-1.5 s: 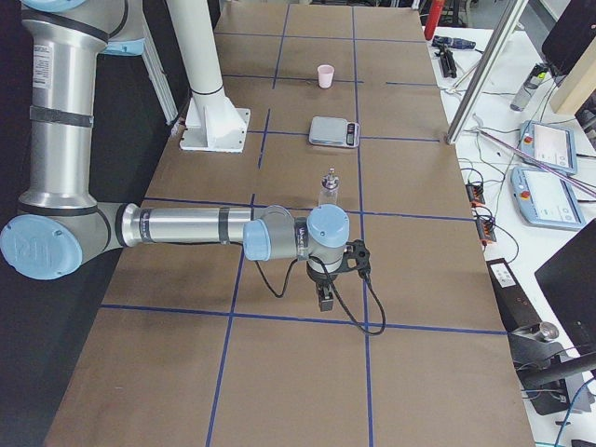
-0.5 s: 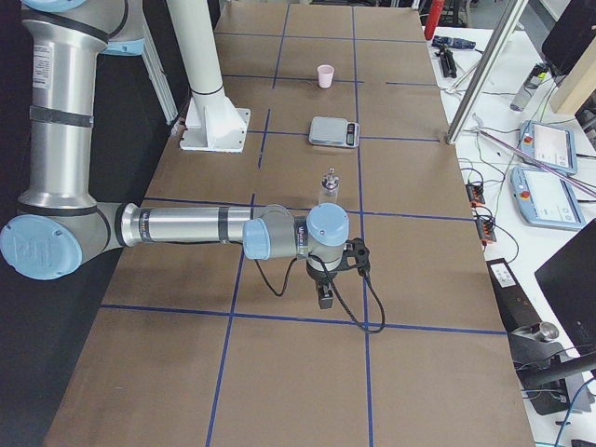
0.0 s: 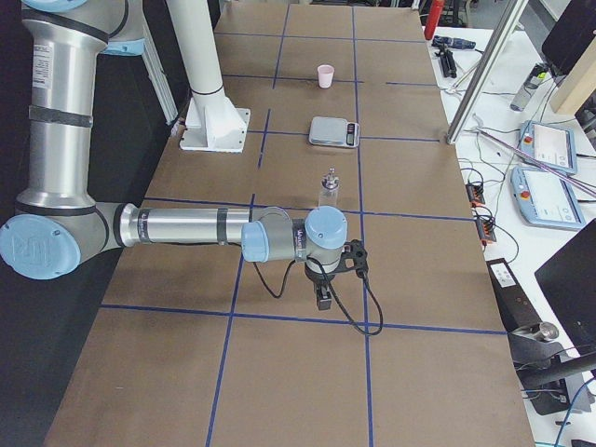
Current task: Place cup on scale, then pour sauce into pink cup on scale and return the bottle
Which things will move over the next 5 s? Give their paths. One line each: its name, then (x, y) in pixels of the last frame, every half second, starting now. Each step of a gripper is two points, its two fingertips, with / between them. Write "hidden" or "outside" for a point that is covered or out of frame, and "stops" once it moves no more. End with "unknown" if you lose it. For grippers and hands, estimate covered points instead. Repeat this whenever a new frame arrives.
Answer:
pink cup: (325, 76) (325, 76) (325, 76) (325, 76) (325, 76) (324, 74) (325, 77) (326, 92) (328, 107) (330, 118) (331, 119)
robot's left gripper: outside/(323, 1) (330, 5)/(324, 10) (332, 30)/(329, 35) (328, 56)/(326, 63) (324, 66)/(322, 74) (323, 70)/(322, 74) (327, 67)/(327, 67) (324, 84)/(324, 85) (328, 106)/(328, 106) (329, 113)/(329, 114) (329, 113)/(329, 115)

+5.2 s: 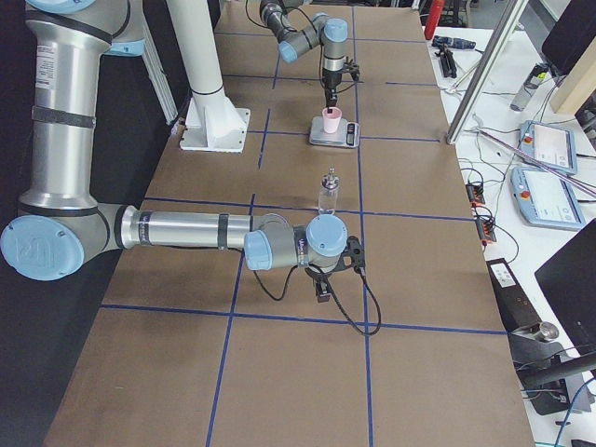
robot's left gripper: (328, 110)/(329, 115) (321, 82)/(322, 86) (328, 73)/(329, 76) (335, 68)/(336, 72) (342, 67)/(343, 71) (346, 67)/(346, 71) (353, 55)/(351, 61) (355, 30)/(352, 36) (352, 21)/(348, 27) stops
robot's right gripper: (313, 263)/(319, 293) (316, 250)/(326, 278) (316, 219)/(326, 244) (303, 193)/(310, 216) (301, 187)/(307, 209) (305, 192)/(310, 212) (311, 191)/(314, 210) (315, 189)/(316, 210) (318, 188)/(319, 209) (321, 190)/(322, 210) (323, 188)/(324, 208)

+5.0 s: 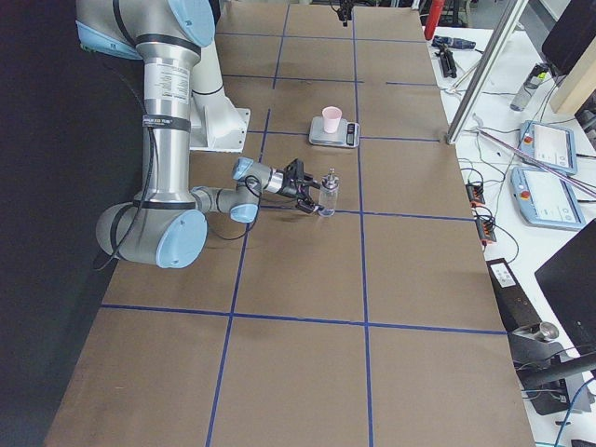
clear glass sauce bottle with metal spout: (328, 195) (328, 195) (328, 195) (328, 195) (330, 195) (332, 174) (334, 152) (335, 138) (336, 124) (334, 122) (333, 121)
robot's right gripper: (324, 188)/(324, 208) (328, 191)/(329, 211) (332, 189)/(333, 209) (334, 190)/(335, 209) (337, 195)/(338, 208) (338, 181)/(340, 193) (342, 154)/(344, 164) (343, 139)/(345, 144) (342, 133)/(344, 136) (339, 132)/(342, 133) (336, 135)/(341, 132)

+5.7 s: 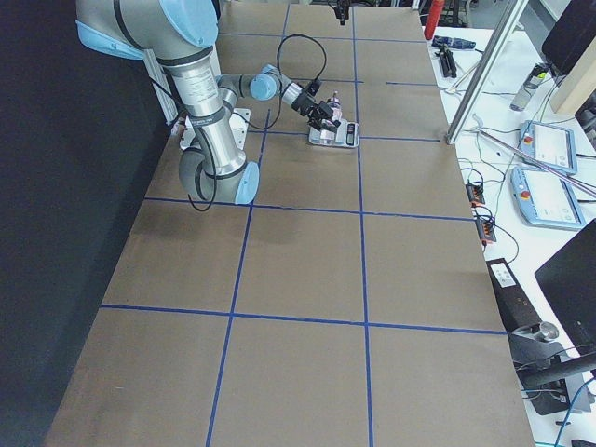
robot's right gripper: (334, 133)/(340, 126) (337, 135)/(342, 127) (339, 139)/(345, 129) (343, 137)/(348, 124) (343, 138)/(349, 124) (344, 138)/(349, 124) (345, 136)/(350, 121) (345, 135)/(350, 120) (345, 133)/(350, 118) (344, 137)/(348, 127) (339, 136)/(342, 133)

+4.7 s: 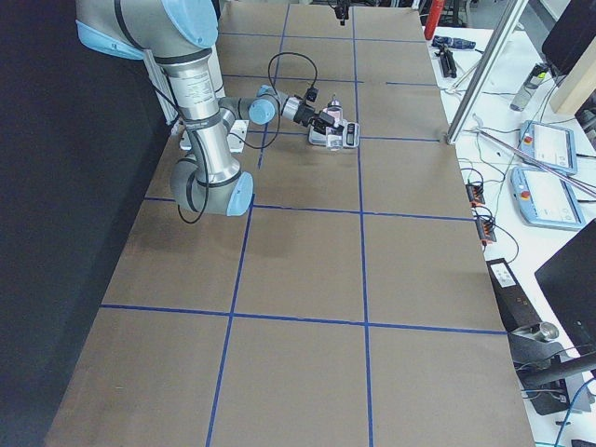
clear glass sauce bottle with metal spout: (334, 126) (331, 135) (327, 144) (324, 166) (322, 190) (324, 186) (324, 186) (322, 188) stops
robot's right gripper: (342, 137)/(345, 130) (337, 136)/(340, 137) (334, 152)/(337, 159) (330, 175)/(332, 187) (329, 191)/(330, 205) (333, 186)/(332, 199) (333, 187)/(333, 200) (332, 188)/(332, 201) (329, 189)/(329, 202) (326, 184)/(326, 203) (321, 183)/(322, 202)

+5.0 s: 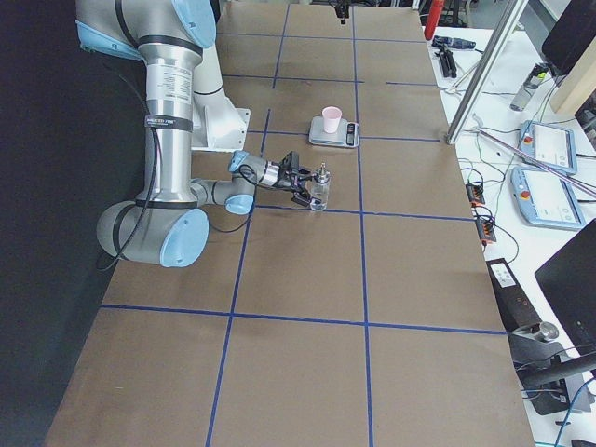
robot's left gripper: (347, 19)/(344, 25) (347, 19)/(344, 25) (347, 20)/(344, 26) (347, 22)/(343, 28) (348, 21)/(344, 27) (351, 13)/(348, 18) outside/(349, 4) outside outside outside outside/(333, 0)
robot's right gripper: (321, 183)/(321, 202) (308, 185)/(309, 205) (293, 195)/(294, 216) (289, 213)/(292, 234) (303, 248)/(306, 275) (322, 268)/(332, 298) (324, 273)/(336, 305) (317, 277)/(326, 310) (315, 279)/(323, 312) (316, 275)/(323, 308) (321, 268)/(329, 301)

